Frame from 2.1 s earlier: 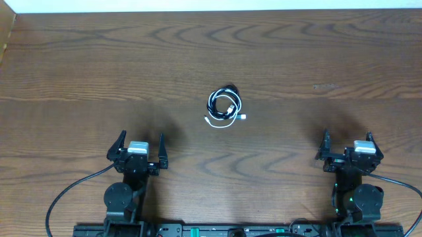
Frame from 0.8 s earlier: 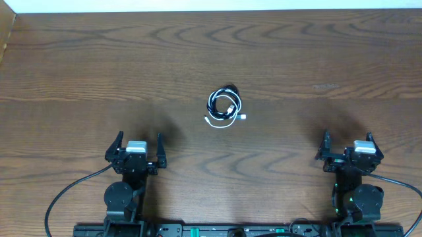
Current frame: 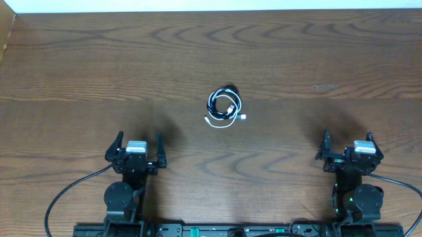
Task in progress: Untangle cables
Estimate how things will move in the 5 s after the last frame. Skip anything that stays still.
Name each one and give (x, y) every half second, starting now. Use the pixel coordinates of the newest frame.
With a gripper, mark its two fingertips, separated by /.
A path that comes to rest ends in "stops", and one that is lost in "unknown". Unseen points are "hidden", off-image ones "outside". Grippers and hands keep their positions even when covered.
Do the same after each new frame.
robot's left gripper: (126, 133)/(161, 135) (126, 133)/(161, 135) (125, 130)/(161, 132) (127, 116)/(164, 120) (144, 92)/(177, 99) (155, 71)/(186, 79) (165, 66)/(193, 71) (176, 71)/(202, 76) (203, 86)/(225, 93) (202, 94)/(219, 99) (209, 94)/(222, 98)
robot's right gripper: (327, 130)/(365, 133) (327, 130)/(365, 133) (314, 134)/(351, 131) (304, 137)/(339, 130) (300, 142)/(334, 131) (302, 127)/(336, 118) (294, 97)/(326, 89) (286, 93)/(311, 90) (285, 97)/(305, 97) (287, 100)/(307, 100) (288, 100)/(307, 101)

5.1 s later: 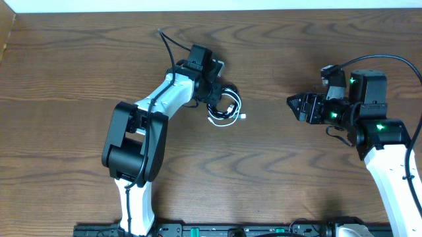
black cable: (224, 102) (229, 85) (237, 77) (246, 82) (250, 87) (251, 90) (252, 92) (257, 99) (258, 96) (248, 82) (247, 82)
white cable: (226, 108) (232, 88) (241, 79) (249, 84) (253, 89) (254, 92) (255, 94) (259, 103) (261, 101) (252, 86) (250, 85)
robot's left gripper: (210, 94)/(221, 98) (216, 93)/(217, 93) (226, 81)/(227, 80) (235, 86)/(236, 86) (239, 94)/(240, 93) (238, 88)/(239, 89) (240, 92)/(242, 92) (243, 95)/(244, 95) (250, 93)/(251, 94) (232, 83)/(233, 83) (234, 86)/(236, 86)
robot's right gripper: (288, 100)/(307, 101) (278, 99)/(294, 100) (257, 92)/(269, 98) (246, 91)/(256, 99) (255, 100)/(255, 100) (259, 89)/(259, 89) (267, 91)/(270, 93) (276, 99)/(280, 102) (283, 91)/(288, 94) (266, 89)/(272, 92) (255, 87)/(260, 90)

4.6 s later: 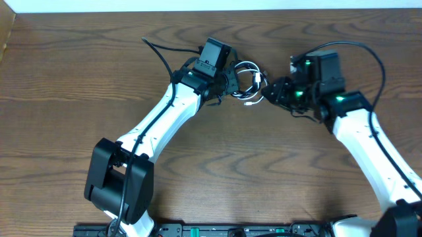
black cable: (246, 80) (247, 82) (248, 84) (250, 86) (249, 87) (247, 86) (248, 91) (251, 96) (252, 101) (262, 109) (260, 105)
white cable: (249, 83) (250, 86) (251, 88) (253, 91) (253, 92) (250, 91) (251, 96) (253, 102) (252, 107) (262, 115) (261, 111)
robot's left gripper: (231, 83)/(233, 83) (234, 87)/(235, 87) (237, 90)/(238, 90) (238, 94)/(240, 94) (236, 89)/(237, 89) (234, 90)/(236, 90) (236, 96)/(237, 96) (239, 100)/(240, 100) (239, 101)/(240, 101) (251, 104)/(252, 105) (251, 96)/(252, 97)
robot's right gripper: (262, 91)/(267, 94) (255, 86)/(259, 89) (257, 84)/(257, 84) (295, 68)/(295, 68) (264, 87)/(270, 92) (252, 91)/(258, 95) (250, 87)/(253, 89) (241, 98)/(244, 100) (257, 84)/(261, 87) (277, 89)/(286, 92) (281, 89)/(291, 89)

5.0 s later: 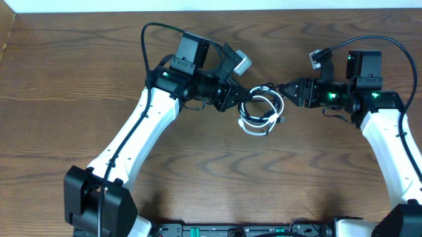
black cable: (260, 105) (262, 106) (261, 104) (245, 87) (240, 80) (243, 84) (246, 82) (244, 63) (245, 63) (262, 78) (260, 80)
white cable: (261, 111) (264, 112) (263, 111) (246, 94) (243, 90) (244, 91) (247, 87) (249, 70) (251, 65) (264, 86) (260, 87)
robot's left gripper: (251, 96)/(252, 97) (253, 100)/(254, 101) (251, 99)/(251, 99) (233, 83)/(235, 83) (228, 79)/(230, 79) (236, 82)/(237, 82) (236, 79)/(237, 79) (230, 61)/(231, 61) (234, 64)/(235, 63) (250, 73)/(251, 73) (249, 73)/(250, 74)
robot's right gripper: (281, 89)/(291, 89) (277, 91)/(290, 88) (282, 79)/(284, 78) (281, 75)/(294, 80) (260, 86)/(267, 89) (254, 83)/(261, 87) (260, 87)/(260, 87) (255, 97)/(255, 97) (232, 101)/(251, 106) (271, 74)/(288, 75) (265, 84)/(279, 82)

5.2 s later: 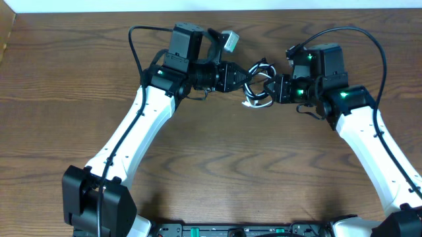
black cable: (260, 80) (258, 90) (256, 100) (254, 108) (252, 112) (251, 115) (249, 118) (249, 118) (249, 118) (252, 114) (255, 110)
white cable: (259, 87) (257, 96) (255, 104) (254, 112) (253, 116) (253, 120) (253, 124) (253, 124) (252, 123) (253, 120) (255, 117)
robot's left gripper: (249, 77)/(251, 77) (246, 78)/(247, 79) (246, 89)/(247, 89) (254, 93)/(255, 93) (253, 93)/(254, 93) (245, 98)/(250, 98) (240, 113)/(246, 114) (234, 113)/(243, 113) (235, 118)/(244, 119) (246, 119)/(251, 119) (248, 118)/(249, 118)
robot's right gripper: (267, 85)/(275, 85) (277, 88)/(277, 88) (278, 93)/(279, 94) (262, 94)/(271, 94) (255, 95)/(269, 94) (289, 89)/(305, 96) (291, 95)/(307, 102) (291, 96)/(308, 103) (291, 96)/(308, 103) (291, 98)/(308, 105) (287, 98)/(298, 102)

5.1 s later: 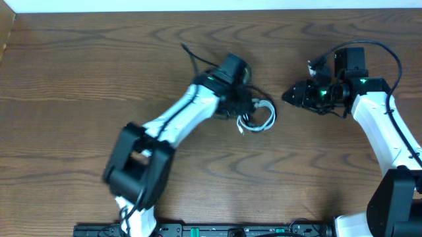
black cable: (256, 109) (257, 105) (249, 102) (244, 102) (237, 93) (225, 84) (216, 91) (210, 97) stops
white cable: (256, 116) (254, 107) (247, 104) (243, 104) (241, 97) (226, 97) (206, 111) (197, 112) (198, 109) stops
robot's left gripper: (246, 110)/(248, 111) (243, 99)/(244, 100) (237, 97)/(239, 97) (235, 94)/(237, 94) (229, 83)/(230, 83) (216, 67)/(217, 67) (223, 80)/(224, 80) (188, 90)/(198, 89) (178, 100)/(184, 99) (184, 103)/(186, 102) (192, 108)/(194, 107)
robot's right gripper: (283, 97)/(294, 101) (268, 93)/(276, 97) (262, 97)/(269, 100) (258, 105)/(258, 105) (274, 120)/(274, 120) (309, 123)/(309, 123) (269, 96)/(277, 96) (279, 98)/(291, 101) (279, 100)/(292, 103) stops

